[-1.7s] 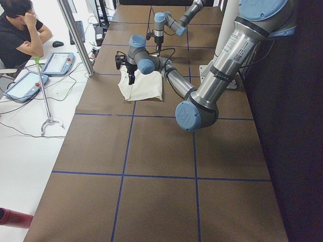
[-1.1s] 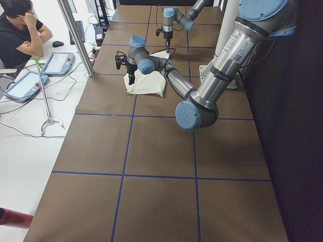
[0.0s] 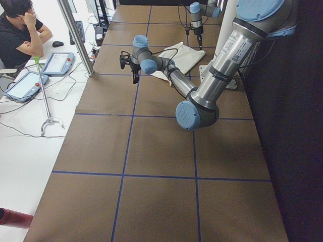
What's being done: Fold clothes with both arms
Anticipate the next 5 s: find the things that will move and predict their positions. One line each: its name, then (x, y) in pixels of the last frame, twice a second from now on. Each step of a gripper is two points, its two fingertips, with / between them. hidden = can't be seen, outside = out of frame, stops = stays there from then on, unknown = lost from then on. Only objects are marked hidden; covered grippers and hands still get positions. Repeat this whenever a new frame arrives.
cream cloth garment: (176, 61) (175, 61) (175, 61) (175, 62) (171, 64) (167, 67) (164, 70) (157, 71) (150, 73) stops
robot's left gripper: (134, 84)/(133, 73) (157, 83)/(154, 74) (174, 82)/(170, 74) (176, 86)/(172, 78) (174, 83)/(173, 82) (164, 83)/(164, 82) (140, 83)/(140, 83) (124, 80)/(124, 80) (120, 81)/(120, 81) (120, 82)/(119, 75) (128, 80)/(127, 70)
robot's right gripper: (201, 50)/(201, 48) (181, 44)/(182, 41) (171, 40)/(172, 38) (170, 40)/(172, 38) (170, 40)/(172, 38) (169, 40)/(171, 39) (169, 40)/(170, 39) (168, 40)/(170, 39) (168, 41)/(169, 40) (164, 45)/(166, 43) (164, 54)/(165, 49)

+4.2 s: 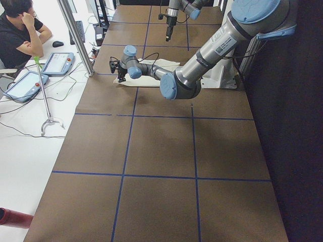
robot's left gripper: (120, 82)/(119, 80) (122, 83)/(121, 73) (130, 79)/(129, 69) (132, 78)/(131, 68) (132, 78)/(132, 68) (133, 78)/(132, 68) (133, 78)/(132, 68) (133, 78)/(132, 68) (134, 77)/(133, 67) (134, 77)/(134, 67) (144, 79)/(142, 69)
robot's right gripper: (167, 42)/(169, 40) (164, 47)/(165, 45) (165, 57)/(165, 52) (169, 65)/(169, 58) (172, 66)/(172, 59) (173, 67)/(173, 59) (173, 66)/(173, 59) (172, 65)/(171, 57) (171, 61)/(170, 53) (169, 55)/(169, 47) (167, 51)/(166, 44)

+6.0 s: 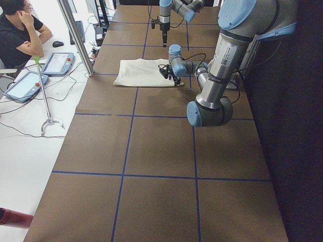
robot's left gripper: (176, 86)/(171, 80) (179, 88)/(174, 82) (181, 86)/(176, 81) (182, 86)/(178, 81) (182, 86)/(178, 82) (182, 86)/(178, 82) (180, 83)/(180, 83) (182, 78)/(182, 78) stops
robot's right gripper: (165, 47)/(164, 42) (164, 47)/(164, 42) (164, 47)/(164, 42) (164, 47)/(164, 42) (164, 47)/(164, 42) (164, 47)/(164, 42) (164, 47)/(164, 42) (167, 51)/(168, 45) (173, 60)/(177, 55) (176, 65)/(180, 59) (176, 66)/(180, 60)

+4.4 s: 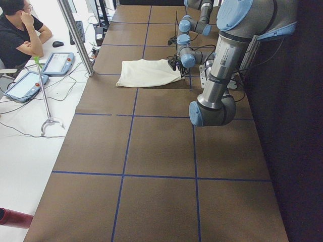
cream cloth garment: (149, 73) (150, 73) (150, 73) (150, 73) (150, 73) (151, 73) (153, 72) (156, 72) (153, 73) (149, 73) (146, 74)
robot's left gripper: (182, 77)/(182, 77) (182, 76)/(182, 76) (182, 76)/(182, 75) (182, 76)/(182, 75) (182, 75)/(182, 75) (182, 75)/(182, 75) (184, 72)/(184, 72) (189, 71)/(189, 71) (183, 69)/(183, 69) (163, 65)/(163, 64) (147, 67)/(147, 67)
robot's right gripper: (176, 64)/(180, 59) (176, 66)/(180, 60) (176, 67)/(180, 61) (176, 67)/(180, 62) (176, 65)/(177, 64) (175, 64)/(175, 64) (177, 61)/(177, 61) (182, 59)/(182, 58) (174, 58)/(174, 58) (156, 56)/(156, 56) (142, 57)/(143, 57)

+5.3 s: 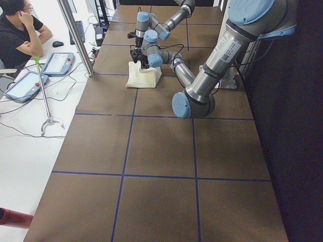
robot's left gripper: (142, 68)/(142, 68) (136, 71)/(136, 71) (131, 76)/(130, 75) (123, 87)/(120, 77) (125, 85)/(122, 75) (136, 82)/(136, 71) (146, 82)/(146, 71) (149, 82)/(150, 70) (160, 81)/(161, 70) (169, 77)/(171, 66) (159, 79)/(160, 67)
robot's right gripper: (138, 60)/(139, 60) (136, 63)/(136, 62) (133, 62)/(135, 61) (128, 56)/(133, 53) (133, 58)/(138, 55) (134, 59)/(139, 55) (132, 56)/(137, 52) (131, 55)/(136, 51) (131, 54)/(136, 50) (131, 55)/(135, 50) (132, 58)/(136, 53)

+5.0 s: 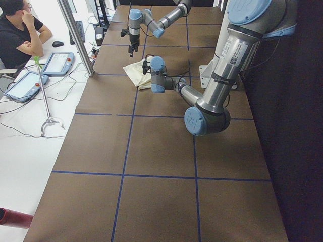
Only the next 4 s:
robot's left gripper: (159, 79)/(160, 67) (148, 81)/(150, 69) (146, 82)/(148, 69) (146, 82)/(148, 69) (147, 82)/(148, 69) (146, 82)/(148, 70) (146, 82)/(148, 70) (146, 82)/(148, 69) (137, 85)/(139, 72)
robot's right gripper: (132, 58)/(136, 53) (135, 63)/(140, 58) (134, 67)/(139, 62) (135, 68)/(138, 65) (134, 67)/(136, 64) (134, 65)/(134, 65) (131, 62)/(131, 62) (130, 60)/(131, 60) (125, 55)/(130, 50)

